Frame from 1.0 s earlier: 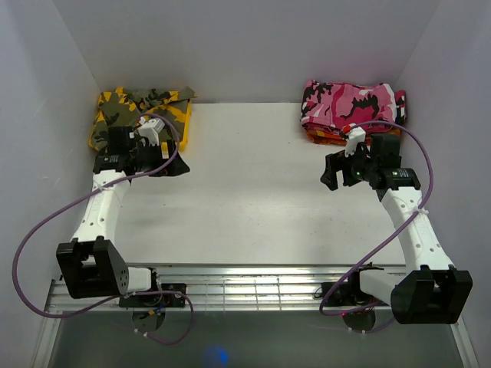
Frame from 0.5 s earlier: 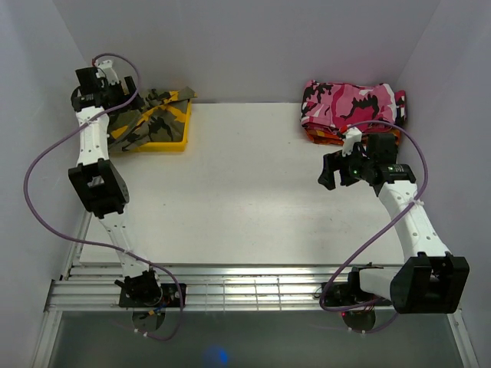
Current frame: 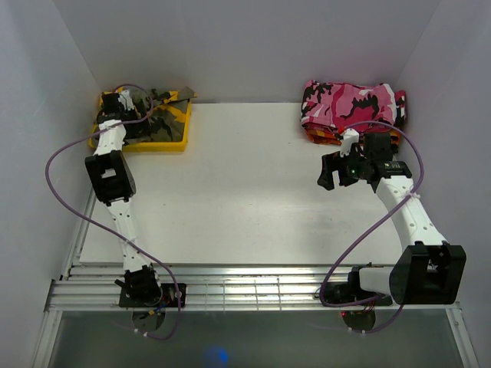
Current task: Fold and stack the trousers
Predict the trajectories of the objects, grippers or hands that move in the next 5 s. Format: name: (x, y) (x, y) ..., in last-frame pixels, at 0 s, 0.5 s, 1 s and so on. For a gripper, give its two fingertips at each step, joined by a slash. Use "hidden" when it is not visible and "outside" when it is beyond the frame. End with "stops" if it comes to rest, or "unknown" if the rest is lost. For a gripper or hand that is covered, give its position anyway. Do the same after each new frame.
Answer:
yellow-green camouflage trousers: (144, 118) (144, 118) (151, 114) (164, 104) (213, 160) (240, 184) (245, 193) (245, 195) (242, 192) (230, 177) (252, 190)
robot's left gripper: (132, 134)/(151, 129) (145, 126)/(145, 126) (145, 77)/(145, 77) (162, 21)/(162, 21) (252, 103)/(252, 103) (258, 138)/(258, 138) (214, 180)/(224, 190) (189, 197)/(201, 202) (184, 197)/(187, 197) (157, 151)/(157, 151) (164, 203)/(173, 215)
robot's right gripper: (319, 181)/(339, 174) (319, 182)/(339, 175) (319, 182)/(339, 175) (319, 174)/(339, 167) (318, 168)/(338, 160) (316, 169)/(335, 161) (305, 167)/(323, 159) (270, 153)/(284, 142) (257, 171)/(259, 168) (282, 127)/(283, 125) (323, 207)/(334, 190)

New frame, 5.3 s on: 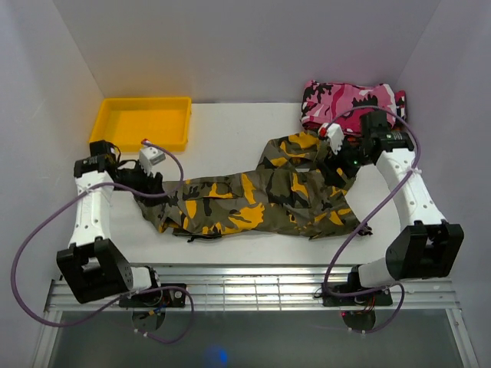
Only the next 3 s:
yellow-green camouflage trousers: (264, 196) (264, 196) (264, 196) (264, 196) (253, 183) (241, 169) (244, 174)
robot's left gripper: (161, 189)/(170, 200) (134, 180)/(143, 184) (138, 185)/(146, 191) (146, 191)/(151, 197) (139, 156)/(139, 156) (141, 171)/(141, 171) (151, 195)/(151, 195)
robot's right gripper: (325, 183)/(336, 168) (316, 179)/(323, 168) (314, 183)/(321, 173) (311, 178)/(313, 176) (326, 140)/(326, 140) (356, 165)/(360, 158) (297, 144)/(303, 134)

